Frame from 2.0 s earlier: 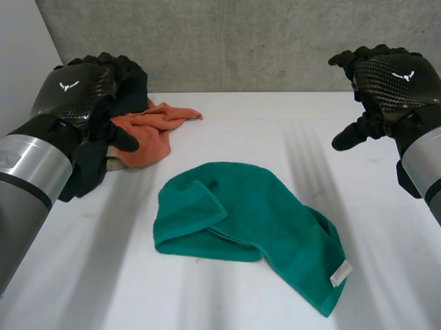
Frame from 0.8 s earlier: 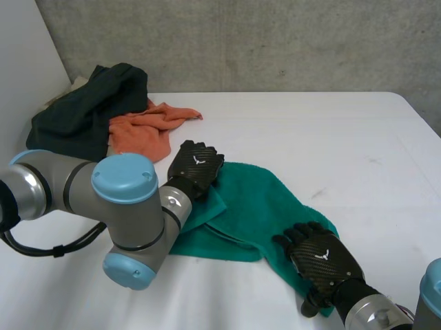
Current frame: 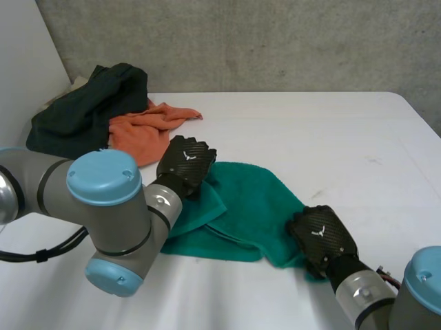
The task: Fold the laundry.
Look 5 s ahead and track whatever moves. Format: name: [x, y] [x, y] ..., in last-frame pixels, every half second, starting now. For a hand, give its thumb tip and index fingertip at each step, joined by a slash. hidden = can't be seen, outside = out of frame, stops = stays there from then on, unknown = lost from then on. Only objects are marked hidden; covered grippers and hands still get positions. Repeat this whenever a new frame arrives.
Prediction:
green towel: [247, 220] [256, 213] [261, 208] [261, 204] [255, 192] [250, 179] [245, 168] [246, 167] [248, 168] [254, 177] [261, 187]
left robot hand: [194, 197]/[206, 181] [193, 222]/[214, 178] [180, 207]/[198, 160] [132, 196]/[144, 169] [132, 201]/[145, 167] [138, 205]/[153, 161] [141, 209]/[158, 159] [130, 211]/[145, 174] [122, 210]/[135, 185] [135, 192]/[149, 164] [147, 174]/[162, 143]
right robot hand: [311, 273]/[289, 229] [353, 234]/[325, 195] [380, 210]/[350, 173] [408, 198]/[373, 164] [395, 201]/[365, 167] [379, 206]/[353, 171] [364, 210]/[343, 175] [368, 209]/[348, 174] [372, 205]/[352, 172] [372, 185]/[354, 152] [371, 164]/[356, 133]

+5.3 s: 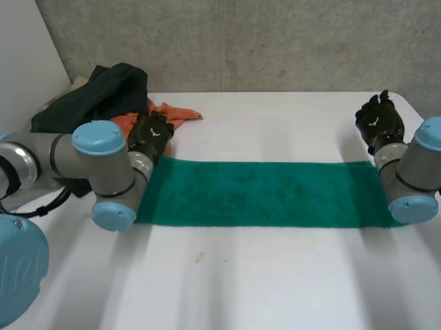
green towel: [266, 194] [266, 194] [293, 196] [276, 191] [243, 204] [243, 204] [243, 204] [232, 211] [223, 216] stops
left robot hand: [156, 162]/[172, 129] [156, 195]/[178, 135] [154, 195]/[175, 133] [139, 187]/[158, 120] [143, 184]/[162, 116] [147, 184]/[166, 115] [152, 195]/[170, 126] [156, 187]/[171, 116] [173, 171]/[186, 97] [183, 190]/[193, 122] [204, 206]/[221, 141]
right robot hand: [371, 151]/[358, 120] [400, 226]/[380, 190] outside [267, 179]/[229, 144] [278, 215]/[243, 163] [292, 179]/[265, 138] [314, 243]/[296, 206] [268, 234]/[234, 188] [238, 208]/[207, 140] [265, 213]/[239, 152] [279, 226]/[261, 170]

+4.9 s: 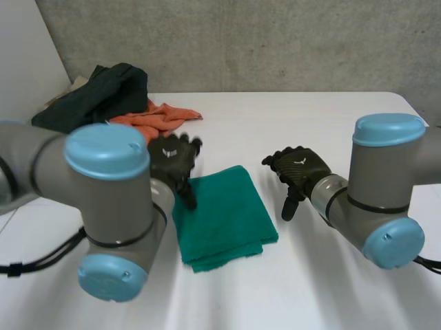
green towel: [223, 216] [223, 216] [271, 193] [369, 150] [415, 140] stops
black shorts: [86, 122] [86, 122] [86, 122] [86, 122] [86, 122] [86, 122] [91, 118] [152, 151] [219, 190] stops
left robot hand: [192, 206]/[199, 142] [254, 205]/[310, 135] [254, 199]/[309, 128] [263, 190]/[321, 114] [229, 172]/[279, 100] [120, 119]/[144, 60] [84, 99]/[96, 65] [145, 124]/[163, 86] [214, 152]/[238, 102] [226, 194]/[252, 137] [240, 231]/[263, 181]
right robot hand: [286, 218]/[264, 162] [252, 258]/[248, 199] [297, 202]/[293, 175] [365, 157]/[359, 131] outside [347, 201]/[310, 144] [348, 219]/[310, 161] [364, 212]/[331, 149] [382, 195]/[356, 129] [335, 182]/[308, 130] [290, 172]/[266, 140]

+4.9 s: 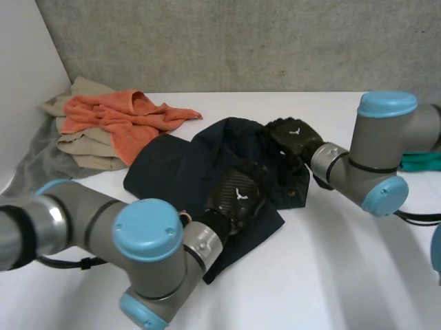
black shorts: [218, 190] [221, 200] [228, 210] [235, 152] [247, 50] [249, 121] [250, 193] [249, 222] [247, 223] [244, 224] [243, 223]
left robot hand: [239, 234]/[265, 172] [201, 223]/[221, 192] [142, 217]/[168, 175] [145, 211]/[171, 168] outside outside [151, 83]/[158, 6] [145, 105]/[154, 36] [135, 141]/[145, 86] [125, 177]/[137, 136] [145, 277]/[167, 213]
right robot hand: [289, 172]/[262, 135] [311, 200]/[284, 162] [320, 223]/[281, 169] [287, 196]/[255, 151] outside outside [291, 118]/[271, 52] [304, 146]/[282, 81] [327, 193]/[300, 129] [350, 240]/[318, 177] [355, 248]/[329, 207]

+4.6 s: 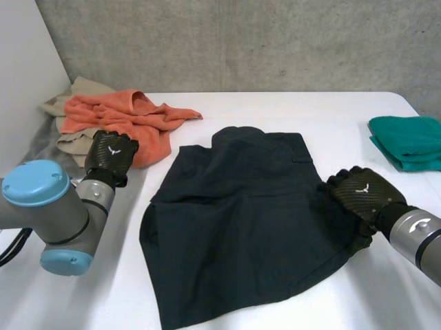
black shorts: [244, 224] [243, 223] [243, 223] [243, 223] [241, 221] [240, 217] [241, 215] [257, 228] [258, 189] [276, 186] [300, 195]
left robot hand: [123, 184]/[136, 146] [150, 300]/[175, 229] [161, 324]/[190, 260] [167, 324]/[198, 278] [172, 329]/[203, 260] [179, 329]/[208, 276] [181, 314]/[211, 270] [157, 303]/[193, 250] [178, 166]/[197, 133] [183, 147]/[199, 105] [181, 166]/[199, 107]
right robot hand: [354, 249]/[321, 187] [355, 248]/[331, 212] [355, 247]/[332, 217] [354, 247]/[331, 216] [346, 234]/[329, 201] [348, 227]/[330, 196] [350, 225]/[331, 196] [383, 257]/[350, 219] [351, 180]/[332, 154] [371, 169]/[354, 143] [408, 182]/[389, 153]

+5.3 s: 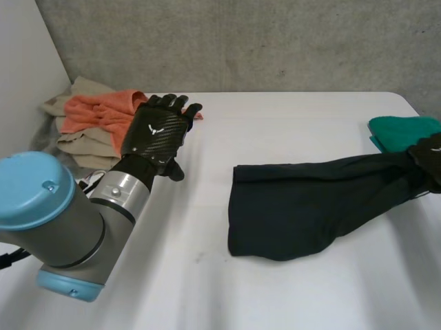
black shorts: [314, 201] [282, 205] [276, 206] [275, 207] [272, 207] [268, 185] [379, 99] [415, 123] [417, 136] stops
left robot hand: [180, 177]/[200, 107] [188, 141]/[206, 65] [233, 202]/[248, 146] [241, 187]/[266, 123] [261, 175]/[303, 100] [270, 166]/[325, 92] [272, 133]/[322, 43] [278, 139]/[328, 47] [192, 111]/[223, 29] [105, 88]/[116, 25] [103, 125]/[113, 98]
right robot hand: [431, 189]/[410, 158] [301, 203]/[270, 148] [304, 215]/[283, 162] [321, 221]/[301, 158] [308, 236]/[285, 177] [293, 206]/[276, 160] outside outside outside [383, 157]/[343, 82] [346, 219]/[313, 160]

